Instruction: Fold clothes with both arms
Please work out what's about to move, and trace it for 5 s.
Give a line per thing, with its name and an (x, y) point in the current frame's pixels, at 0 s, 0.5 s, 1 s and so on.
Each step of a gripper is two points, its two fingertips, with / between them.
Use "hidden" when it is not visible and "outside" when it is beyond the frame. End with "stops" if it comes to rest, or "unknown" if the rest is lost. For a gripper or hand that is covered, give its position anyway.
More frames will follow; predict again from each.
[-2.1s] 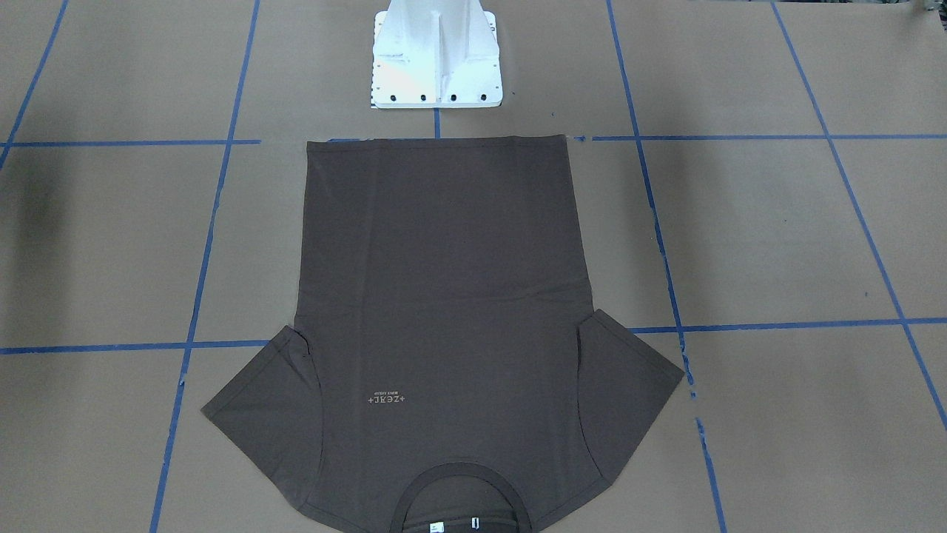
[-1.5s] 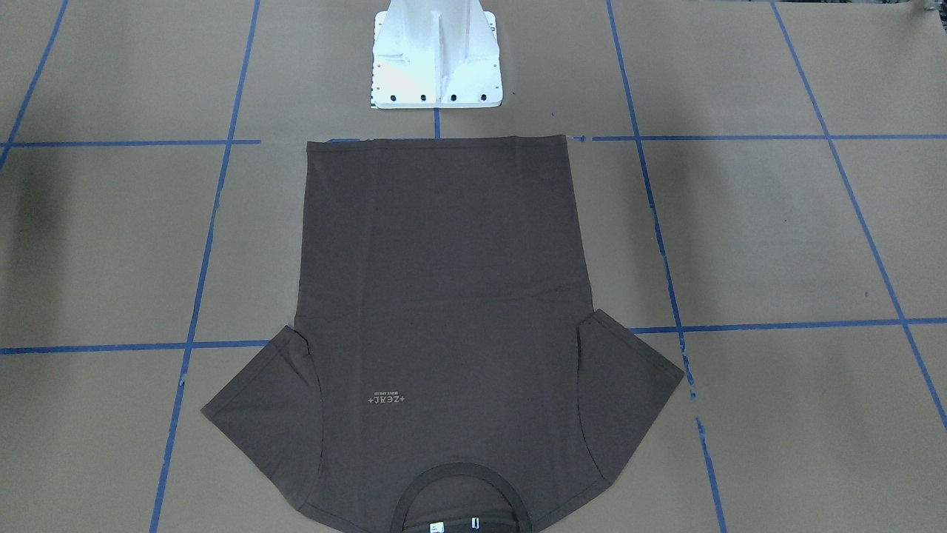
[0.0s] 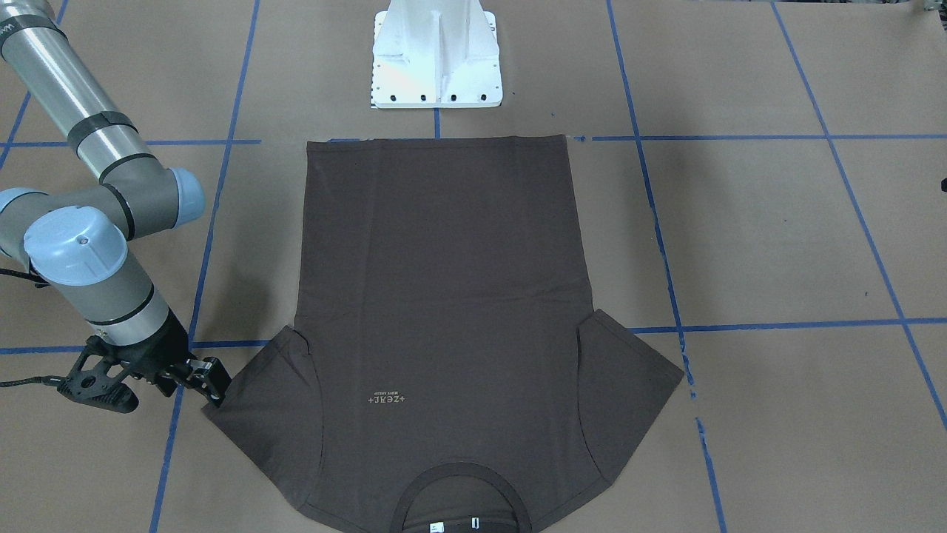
robot's left gripper: outside/(944, 189) outside/(940, 188) outside/(940, 188) outside/(940, 187) outside/(940, 187) outside/(940, 186) outside/(940, 185) outside/(940, 183) outside/(940, 185) outside/(906, 211) (789, 302)/(738, 287)
robot's right gripper: (221, 403)/(173, 393) (221, 406)/(181, 396) (217, 406)/(187, 399) (221, 412)/(194, 406) (215, 414)/(192, 409) (213, 416)/(200, 412) (230, 407)/(229, 406) (315, 401)/(314, 400) (356, 422)/(352, 420) (391, 396)/(356, 389) (343, 315)/(293, 313)

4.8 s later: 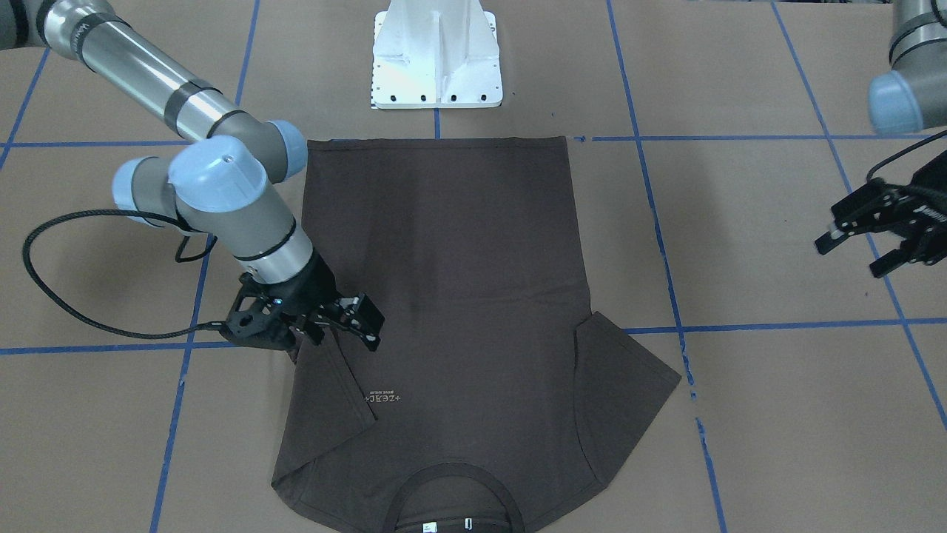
robot's left gripper: (865, 274)/(813, 252) (739, 344)/(688, 341) (678, 384)/(635, 394) (677, 383)/(639, 395) (697, 376)/(659, 384) (698, 376)/(661, 384) (694, 378)/(662, 385) (694, 379)/(664, 385) (690, 381)/(664, 387) (684, 383)/(666, 387) (664, 385)/(663, 385)
robot's right gripper: (373, 347)/(322, 342) (288, 303)/(240, 301) (234, 324)/(188, 320) (229, 328)/(184, 325) stops

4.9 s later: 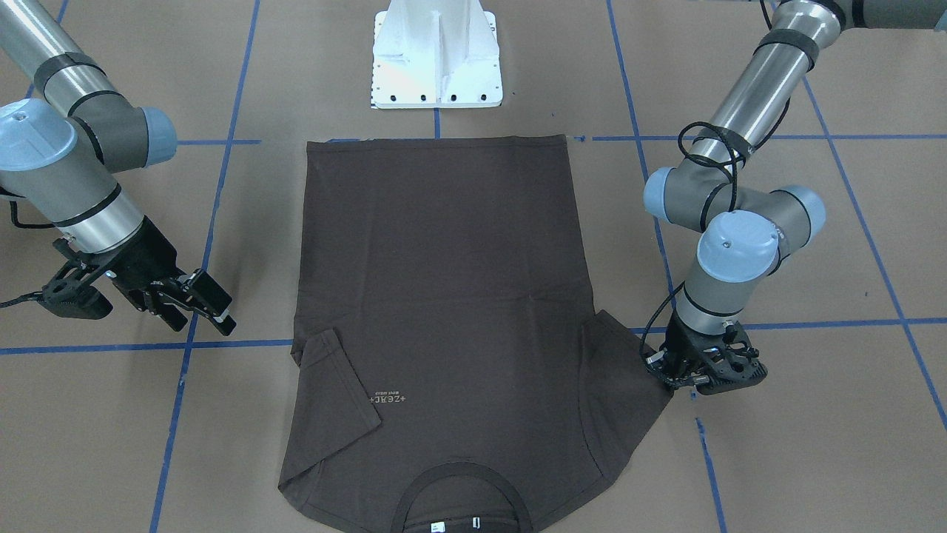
robot's left gripper: (669, 386)/(668, 386) (616, 370)/(615, 370) (567, 379)/(566, 379) (555, 396)/(553, 397) (559, 347)/(528, 348) (587, 256)/(550, 249) (587, 237)/(551, 231) stops
robot's right gripper: (230, 332)/(185, 329) (222, 327)/(177, 324) (217, 325)/(173, 322) (221, 324)/(177, 321) (285, 262)/(246, 258) (340, 162)/(302, 155) (337, 138)/(303, 127) (332, 148)/(303, 137) (331, 160)/(302, 149) (331, 159)/(309, 151) (326, 147)/(324, 147)

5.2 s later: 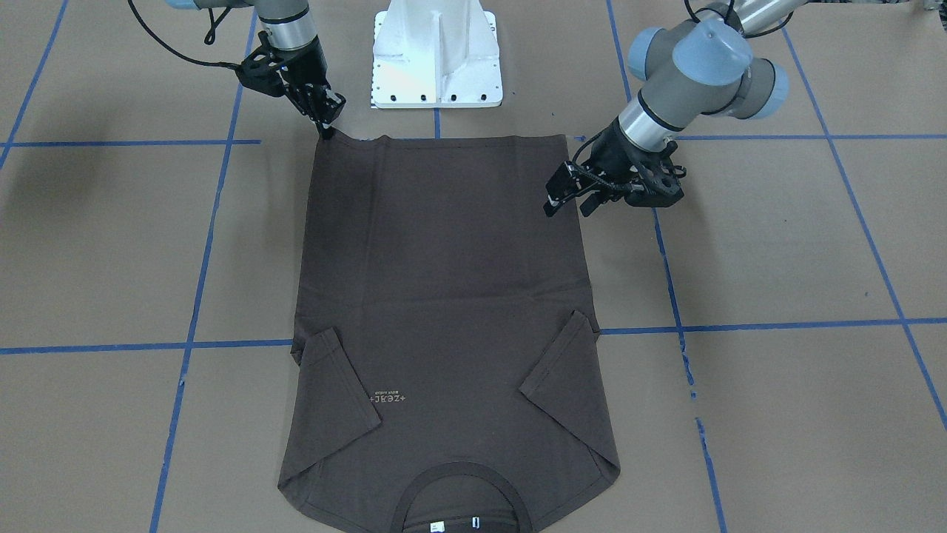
dark brown T-shirt: (445, 343) (445, 343) (445, 343) (445, 343) (445, 343) (445, 339) (445, 315) (445, 303) (445, 326) (446, 346) (447, 357)
robot's left gripper: (582, 214)/(548, 214) (583, 162)/(556, 168) (572, 148)/(546, 156) (572, 144)/(548, 152) (568, 142)/(547, 148) (556, 144)/(555, 144) (550, 121)/(549, 121) (535, 88)/(535, 88) (535, 176)/(534, 176) (579, 292)/(578, 292) (618, 354)/(616, 354)
robot's right gripper: (329, 140)/(328, 140) (331, 137)/(330, 137) (331, 138)/(330, 138) (330, 139)/(329, 138) (331, 138)/(330, 138) (331, 138)/(330, 138) (333, 122)/(332, 121) (332, 92)/(331, 92) (338, 179)/(337, 179) (311, 298)/(310, 298) (290, 382)/(288, 381)

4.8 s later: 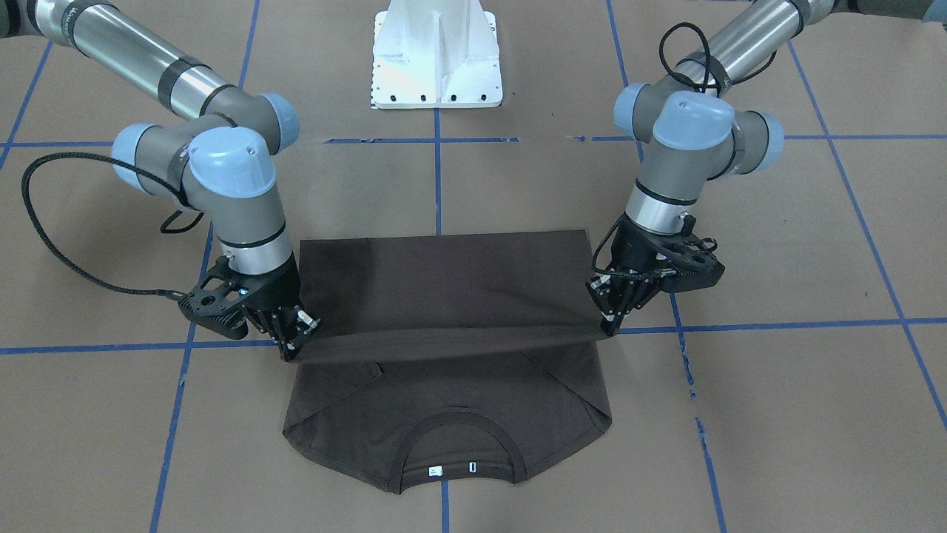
dark brown T-shirt: (447, 355) (446, 360) (445, 363) (445, 363) (445, 363) (445, 363) (445, 363) (445, 363) (445, 363) (408, 310) (363, 246)
robot's left gripper: (607, 331)/(605, 331) (613, 375)/(611, 376) (604, 397)/(603, 397) (608, 400)/(601, 401) (625, 391)/(590, 396) (626, 385)/(592, 388) (622, 382)/(587, 384) (619, 380)/(584, 382) (620, 379)/(586, 381) (612, 374)/(578, 376) (571, 341)/(533, 338)
robot's right gripper: (294, 355)/(292, 354) (287, 403)/(286, 402) (280, 415)/(279, 414) (288, 420)/(285, 418) (318, 393)/(279, 379) (322, 299)/(284, 286) (315, 277)/(286, 266) (319, 271)/(294, 261) (309, 265)/(308, 265) (295, 220)/(294, 220) (288, 97)/(287, 97)

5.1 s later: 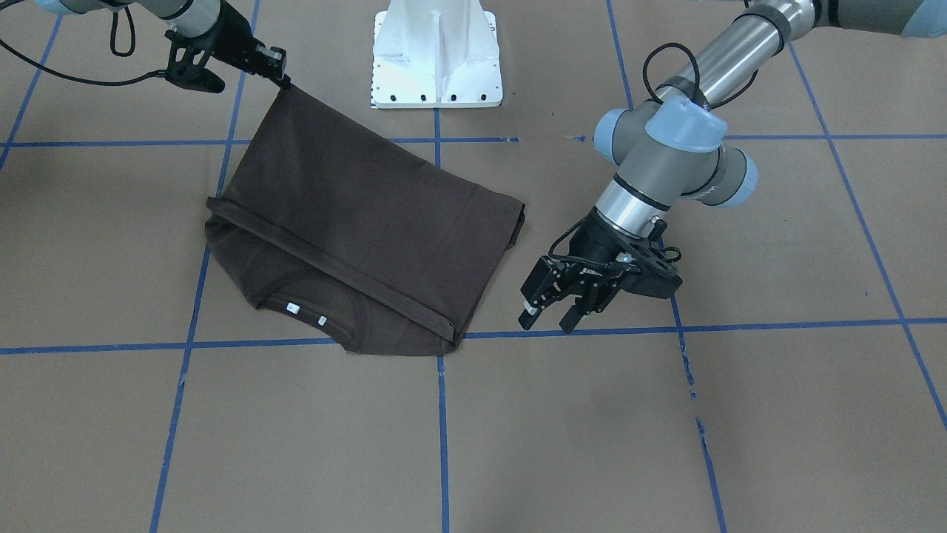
dark brown T-shirt: (357, 237) (357, 233) (358, 229) (358, 227) (358, 227) (358, 227) (370, 236) (401, 263) (433, 290) (440, 299) (442, 305)
robot's left gripper: (561, 330)/(523, 326) (528, 249)/(491, 244) (539, 221)/(505, 226) (521, 199)/(493, 207) (518, 200)/(494, 207) (512, 205)/(506, 207) (520, 208)/(519, 208) (552, 260)/(551, 260) (562, 375)/(561, 375) (548, 413)/(547, 414) (543, 426)/(541, 427)
robot's right gripper: (290, 85)/(289, 85) (301, 90)/(281, 87) (286, 152)/(250, 145) (308, 181)/(271, 174) (317, 192)/(280, 185) (317, 196)/(280, 189) (315, 200)/(278, 192) (316, 203)/(279, 195) (315, 213)/(278, 204) (345, 236)/(307, 227) (387, 254)/(346, 243)

